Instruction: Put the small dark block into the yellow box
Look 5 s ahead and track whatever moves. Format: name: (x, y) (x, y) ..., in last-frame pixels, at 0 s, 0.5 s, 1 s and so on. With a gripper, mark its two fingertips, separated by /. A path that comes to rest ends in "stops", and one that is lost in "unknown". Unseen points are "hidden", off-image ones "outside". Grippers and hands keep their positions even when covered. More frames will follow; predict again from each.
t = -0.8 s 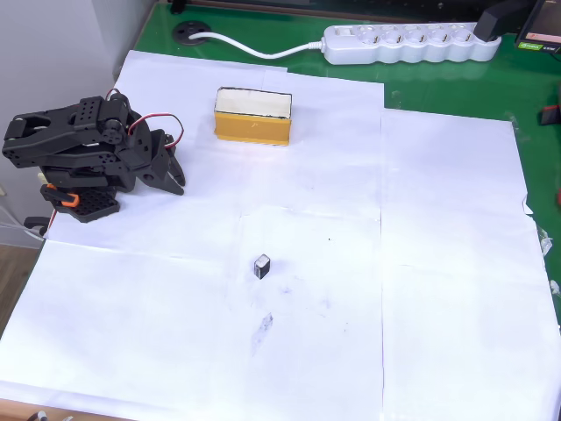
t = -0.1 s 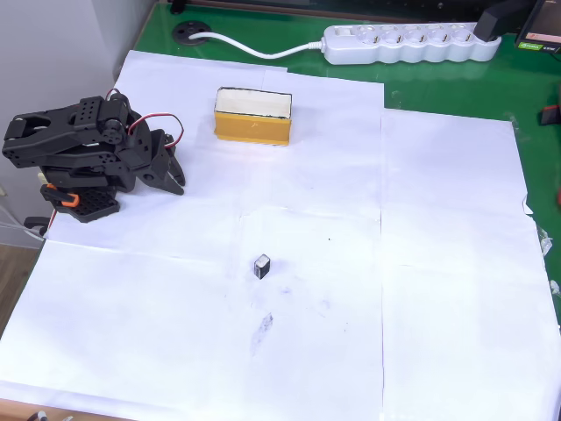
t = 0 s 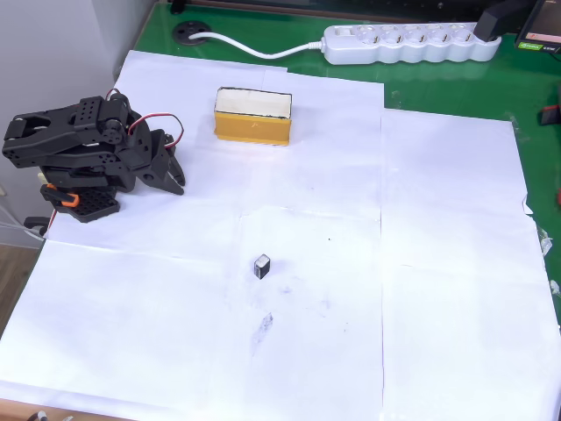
small dark block: (262, 267) (262, 267) (262, 267) (262, 267) (262, 267) (262, 267) (262, 267) (262, 267) (261, 269) (263, 258) (264, 219)
black robot gripper: (183, 194)/(185, 186) (190, 190)/(192, 182) (202, 190)/(207, 180) (235, 203)/(254, 182) (248, 232)/(280, 203) (246, 269)/(281, 237) (251, 279)/(281, 246) (253, 277)/(276, 252) (256, 278)/(269, 262) (260, 268)/(269, 255) (262, 230)/(271, 215)

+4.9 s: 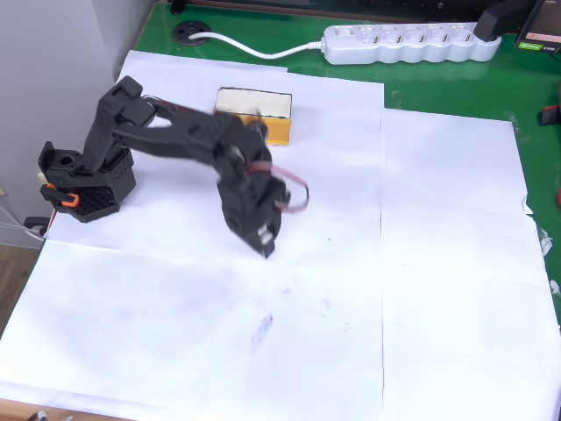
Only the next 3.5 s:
small dark block: (266, 243) (259, 124) (255, 80) (252, 87) (251, 95) hidden hidden hidden
black robot gripper: (263, 254)/(273, 240) (256, 134)/(265, 116) (254, 89)/(260, 72) (254, 94)/(256, 81) (255, 102)/(255, 89) (255, 109)/(256, 83) (268, 85)/(260, 46) (231, 136)/(229, 115)

